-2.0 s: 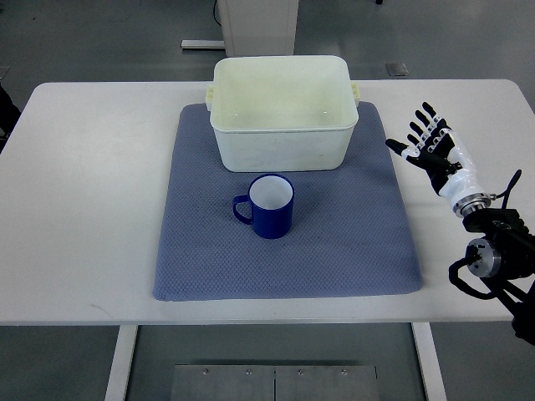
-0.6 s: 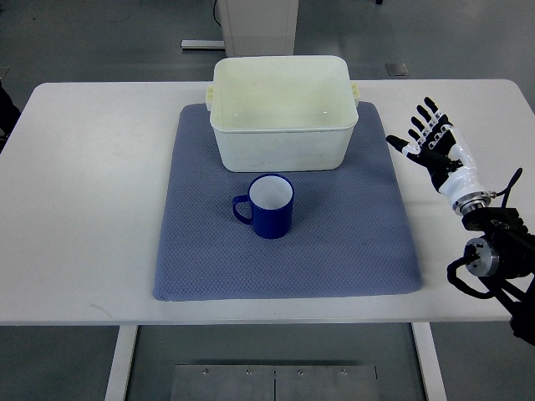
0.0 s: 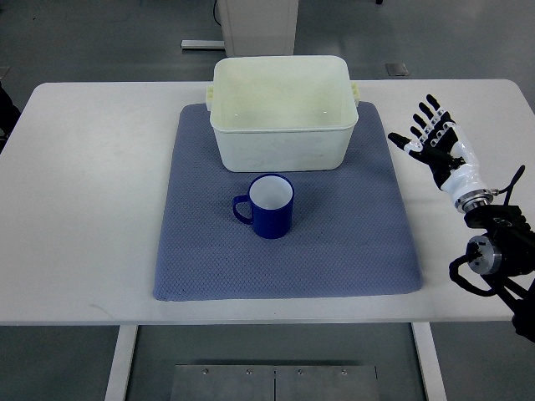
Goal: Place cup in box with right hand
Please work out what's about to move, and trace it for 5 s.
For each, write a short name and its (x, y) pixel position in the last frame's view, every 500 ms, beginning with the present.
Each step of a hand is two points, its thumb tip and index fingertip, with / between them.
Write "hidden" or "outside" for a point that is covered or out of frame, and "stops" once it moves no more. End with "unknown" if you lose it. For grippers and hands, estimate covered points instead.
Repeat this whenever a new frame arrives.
right robot hand: (390, 135)/(428, 96) (394, 128)/(435, 85) (395, 139)/(433, 95) (407, 179)/(431, 126) (415, 214)/(427, 158) (382, 226)/(387, 166) (349, 211)/(356, 148) (315, 214)/(324, 148) (298, 218)/(308, 152) (280, 222)/(292, 156) (266, 224)/(280, 159)

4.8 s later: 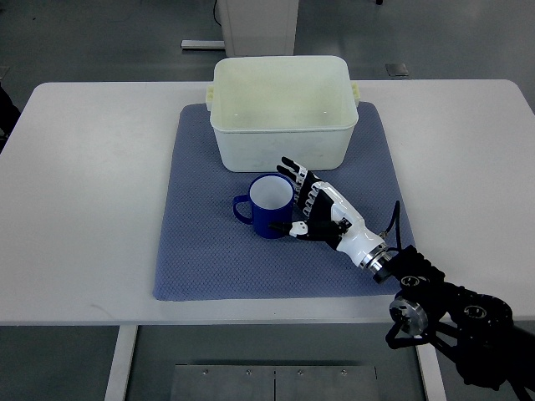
blue mug: (268, 206) (268, 206) (268, 206) (271, 202) (319, 191) (372, 177) (435, 137) (445, 56) (390, 36) (336, 50) (312, 66)
right robot hand: (270, 225)/(283, 159) (260, 224)/(278, 160) (256, 221)/(277, 159) (258, 208)/(280, 175) (307, 199)/(328, 164) (360, 186)/(382, 149) (421, 146)/(448, 108) (430, 66)/(462, 22) (373, 46)/(405, 3) (322, 60)/(350, 16) (297, 76)/(324, 32)

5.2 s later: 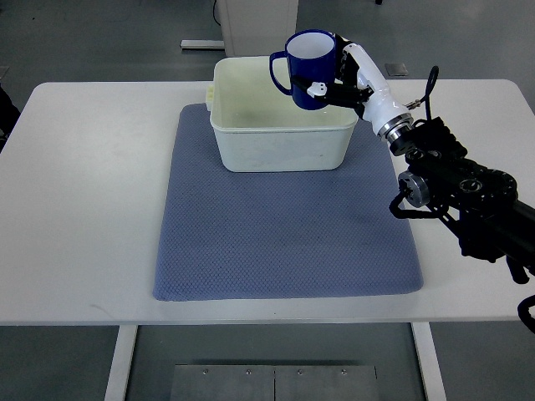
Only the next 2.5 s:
blue mug: (308, 69) (291, 98) (274, 128) (257, 132) stops
right robot hand: (293, 79)/(319, 36) (292, 91)/(321, 33) (291, 103)/(322, 31) (335, 88)/(369, 16) (410, 85)/(451, 23) (450, 109)/(497, 59)

